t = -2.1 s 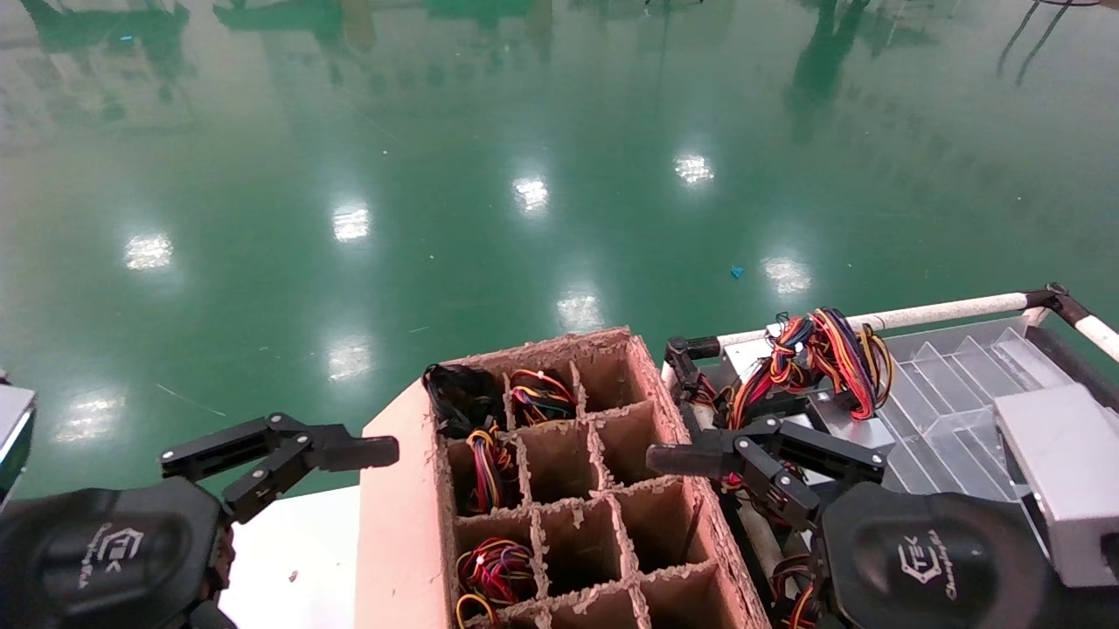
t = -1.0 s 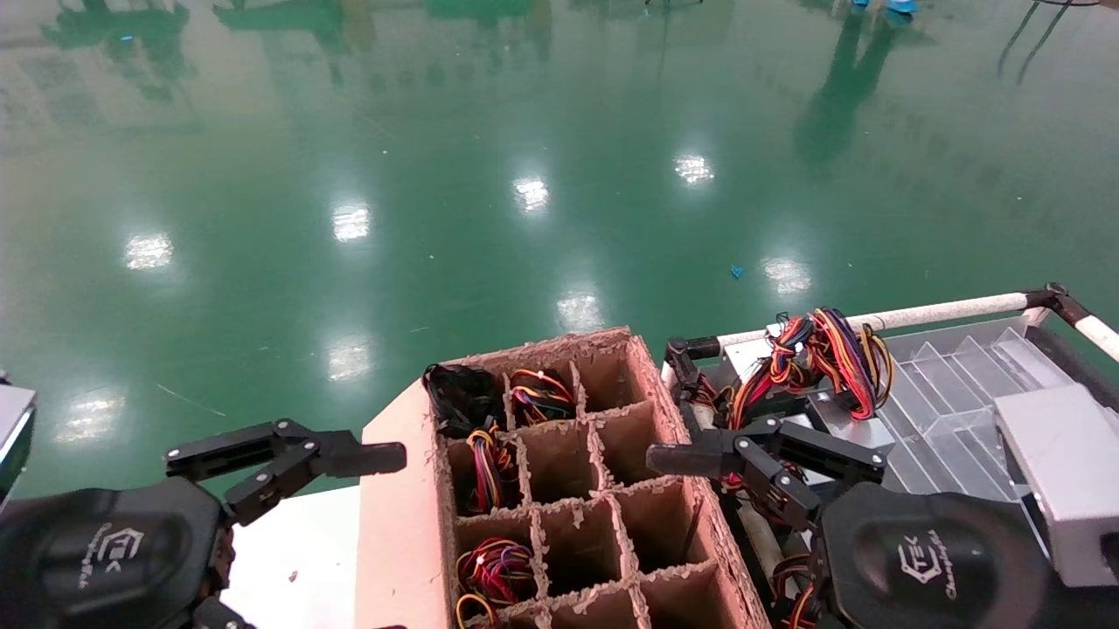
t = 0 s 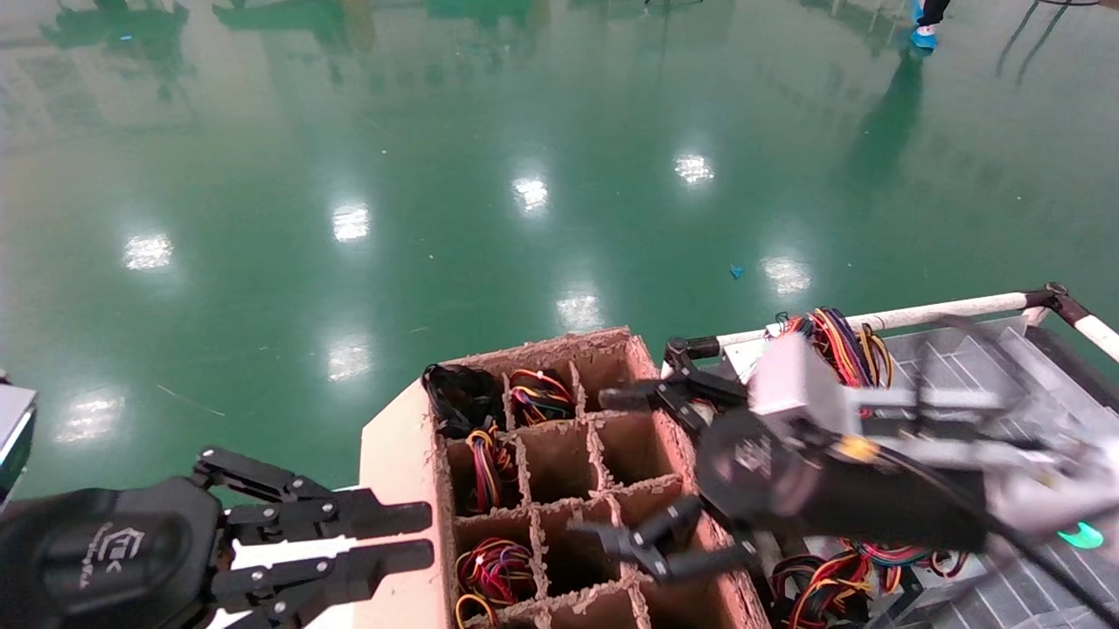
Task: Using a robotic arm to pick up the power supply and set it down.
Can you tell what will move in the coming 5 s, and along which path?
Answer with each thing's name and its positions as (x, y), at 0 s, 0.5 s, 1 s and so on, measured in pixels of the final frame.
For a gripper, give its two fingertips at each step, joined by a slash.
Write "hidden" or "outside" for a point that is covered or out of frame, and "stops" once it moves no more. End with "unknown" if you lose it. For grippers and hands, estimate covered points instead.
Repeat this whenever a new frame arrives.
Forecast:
grey power supply with coloured wires: (544, 400) (544, 400) (544, 400) (544, 400) (543, 400) (539, 389) (539, 330) (620, 247) (851, 228) (1031, 315) (1057, 424)
robot's left gripper: (429, 554)/(428, 505) (430, 534)/(430, 523) (430, 535)/(430, 523) (428, 556)/(427, 503) (414, 603)/(414, 470) outside/(400, 451) outside/(396, 447) stops
robot's right gripper: (590, 528)/(608, 430) (561, 477)/(578, 401) (532, 448)/(544, 381) (532, 420)/(541, 377) (542, 408)/(546, 392) (536, 372)/(537, 368) (534, 273)/(535, 269) (635, 145)/(636, 140) (920, 95)/(923, 89) outside outside

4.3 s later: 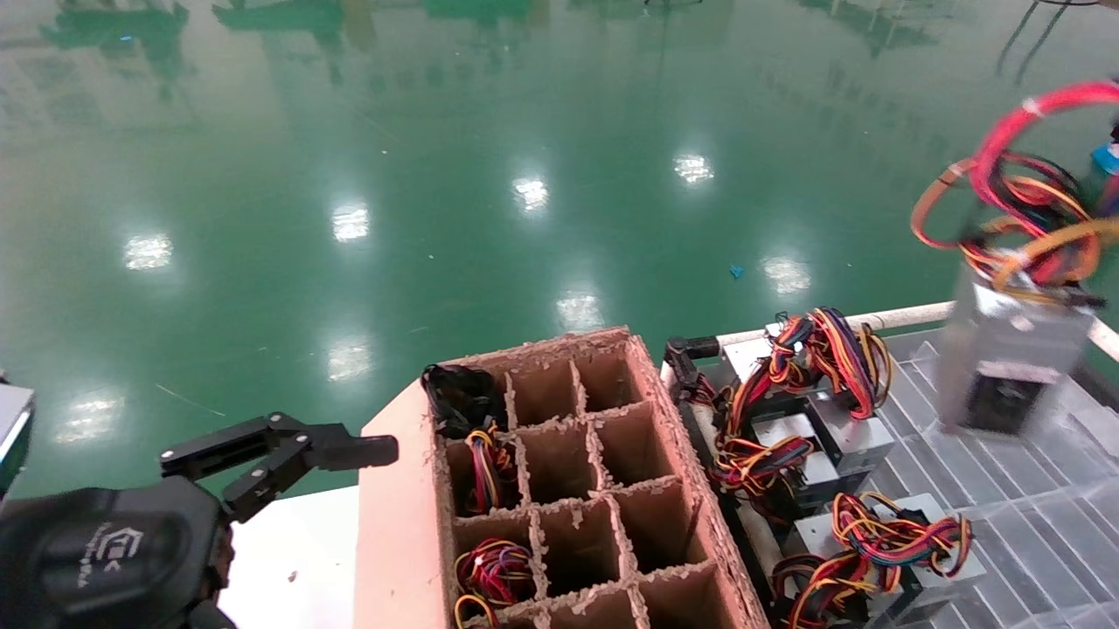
grey power supply with coloured wires: (1021, 271) (1047, 380) (1072, 490) (1072, 564) (1045, 579) (1043, 592) (1050, 601) (1053, 604) (1043, 605) (1030, 606) (1021, 606)

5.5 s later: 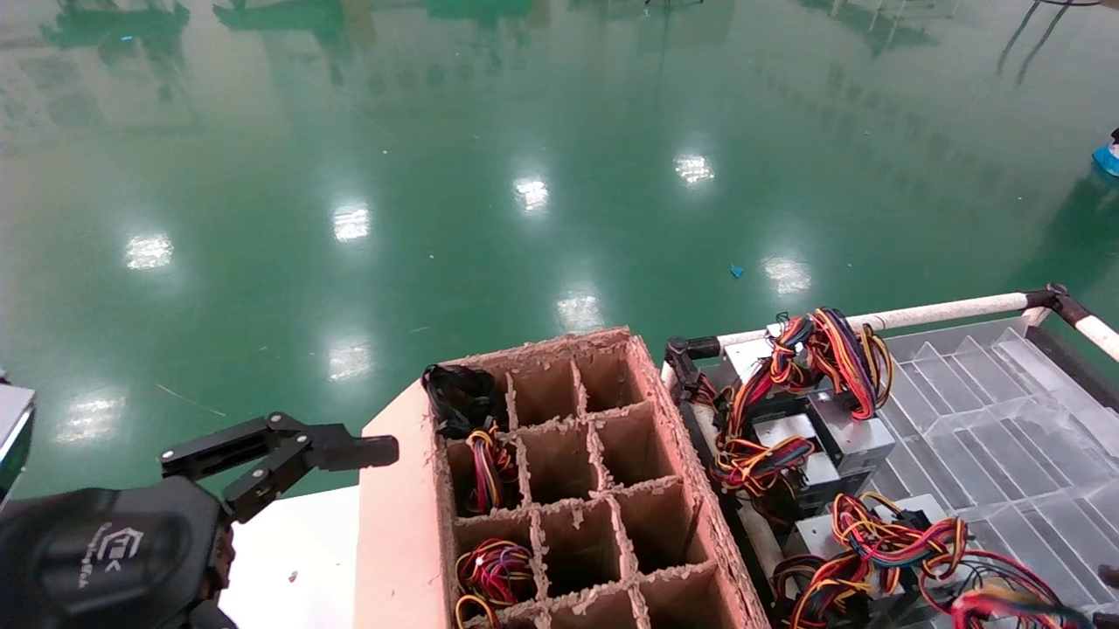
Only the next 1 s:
robot's right gripper: outside (1041, 606)/(1042, 545) (918, 608)/(914, 507)

